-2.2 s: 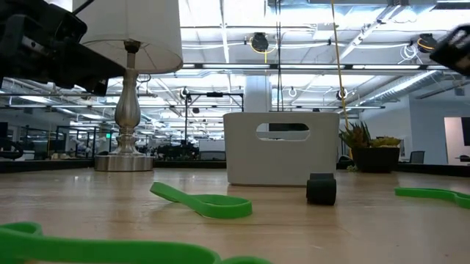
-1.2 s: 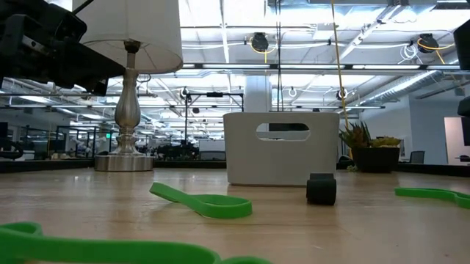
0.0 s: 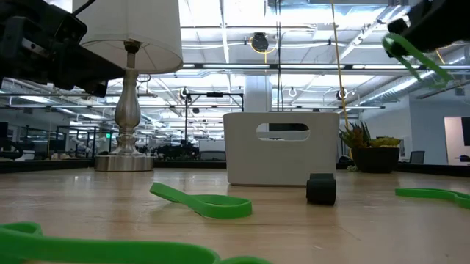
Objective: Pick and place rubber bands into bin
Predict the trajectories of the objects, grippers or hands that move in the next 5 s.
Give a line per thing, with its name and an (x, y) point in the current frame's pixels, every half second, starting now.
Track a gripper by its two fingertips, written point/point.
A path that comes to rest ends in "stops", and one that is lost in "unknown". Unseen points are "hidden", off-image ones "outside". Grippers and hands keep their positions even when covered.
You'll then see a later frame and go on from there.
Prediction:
green rubber band: (416, 60) (394, 60) (385, 67) (350, 78) (316, 89) (287, 106) (283, 135) hidden hidden hidden hidden
robot's left gripper: (124, 72)/(121, 70) (124, 73)/(121, 72) (127, 75)/(124, 74) (129, 77)/(127, 76) (130, 74)/(128, 73) (130, 74)/(127, 73) (129, 77)/(127, 76) (129, 77)/(127, 76) (129, 77)/(127, 76) (129, 80)/(126, 79) (127, 88)/(125, 87)
robot's right gripper: (385, 35)/(385, 35) (371, 31)/(371, 31) (368, 53)/(368, 53) (351, 58)/(351, 58) (302, 63)/(302, 63) (269, 91)/(269, 91) (270, 87)/(268, 93) (298, 27)/(294, 34) (336, 11)/(336, 11) outside outside

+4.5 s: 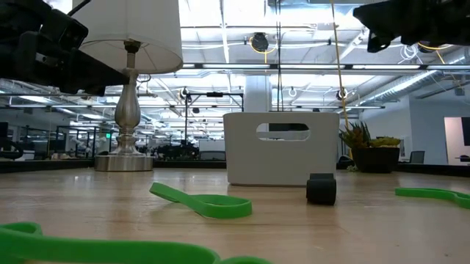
green rubber band: (203, 202) (203, 202) (203, 202) (203, 202) (203, 202) (203, 202) (202, 202) (201, 204) (180, 147) (145, 56) (127, 60)
robot's left gripper: (129, 80)/(126, 79) (127, 88)/(125, 87) (126, 91)/(124, 90) (125, 81)/(123, 79) (125, 78)/(120, 75) (162, 128)/(151, 131) (196, 160)/(159, 182) (185, 214)/(160, 228) (199, 104)/(198, 104) (142, 51)/(142, 51) (130, 58)/(130, 58)
robot's right gripper: outside outside outside outside outside outside outside outside outside (401, 2)/(401, 2) (396, 6)/(396, 6)

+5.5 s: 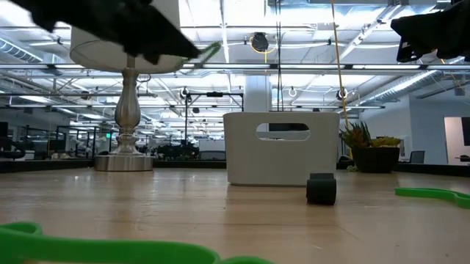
green rubber band: (201, 57) (275, 103) hidden hidden hidden hidden hidden hidden hidden hidden hidden
robot's left gripper: (200, 53)/(200, 53) (270, 97)/(270, 97) (274, 105)/(275, 102) (234, 39)/(233, 38) (149, 15)/(149, 15) (116, 26)/(116, 26) (109, 36)/(109, 36) (109, 39)/(105, 38) (111, 45)/(111, 44) (114, 33)/(111, 32) (115, 34)/(112, 33)
robot's right gripper: (392, 9)/(392, 9) (393, 8)/(393, 8) (393, 8)/(393, 8) (392, 14)/(392, 14) (392, 15)/(392, 15) (391, 19)/(391, 19) (391, 20)/(391, 20) (379, 38)/(379, 38) (349, 19)/(349, 19) (365, 68)/(361, 72) (413, 137)/(387, 150)

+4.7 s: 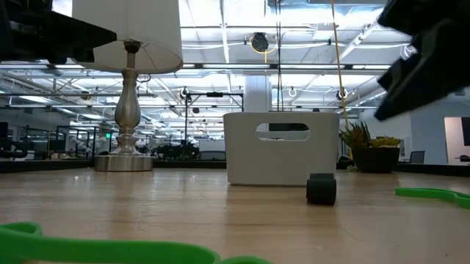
green rubber band: (438, 196) (438, 196) (439, 196) (437, 150) (383, 26) (371, 24) (357, 30) (341, 48) (325, 67) (303, 97) (288, 120)
robot's left gripper: (114, 34)/(112, 33) (115, 34)/(112, 33) (115, 34)/(112, 33) (115, 34)/(112, 33) (115, 34)/(112, 32) (115, 35)/(112, 33) (115, 35)/(112, 33) (115, 45)/(112, 44) (116, 51)/(113, 50) stops
robot's right gripper: (386, 93)/(373, 107) (417, 169)/(390, 173) (440, 210)/(422, 208) (442, 170)/(441, 170) outside outside (348, 38)/(348, 38) (358, 55)/(358, 55) (324, 42)/(324, 42) (273, 83)/(273, 83) (272, 85)/(272, 90)

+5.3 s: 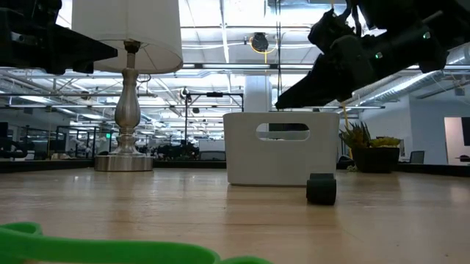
wide black rubber band: (321, 189) (321, 189) (321, 189) (321, 189) (321, 189) (321, 189) (321, 189) (322, 189) (318, 168) (307, 115) (295, 62)
robot's left gripper: (116, 50)/(113, 49) (116, 51)/(113, 50) (116, 51)/(113, 50) (115, 61)/(112, 60) (112, 77)/(111, 76) (163, 54)/(163, 53) (277, 82)/(275, 82) (317, 140)/(316, 162) (329, 177)/(332, 200) (326, 181)/(326, 182) (308, 3)/(308, 3)
robot's right gripper: (272, 76)/(272, 82) (319, 26)/(318, 26) (348, 30)/(348, 30) (362, 30)/(362, 30) (369, 28)/(369, 28) (370, 20)/(370, 20) stops

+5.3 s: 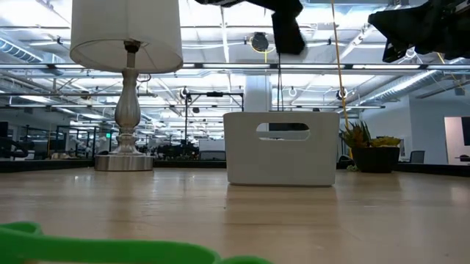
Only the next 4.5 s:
wide black rubber band: (289, 31) (285, 87) (281, 132) hidden hidden hidden hidden hidden hidden hidden
robot's left gripper: (295, 11)/(295, 11) (289, 74)/(289, 74) (284, 94)/(285, 95) (251, 46)/(250, 47) (168, 25)/(168, 25) (124, 52)/(124, 51) (119, 70)/(118, 70) (116, 86)/(115, 86) (116, 93)/(114, 92) (112, 100)/(112, 99)
robot's right gripper: (369, 20)/(369, 20) (369, 21)/(369, 21) (369, 24)/(369, 24) (368, 32)/(368, 32) stops

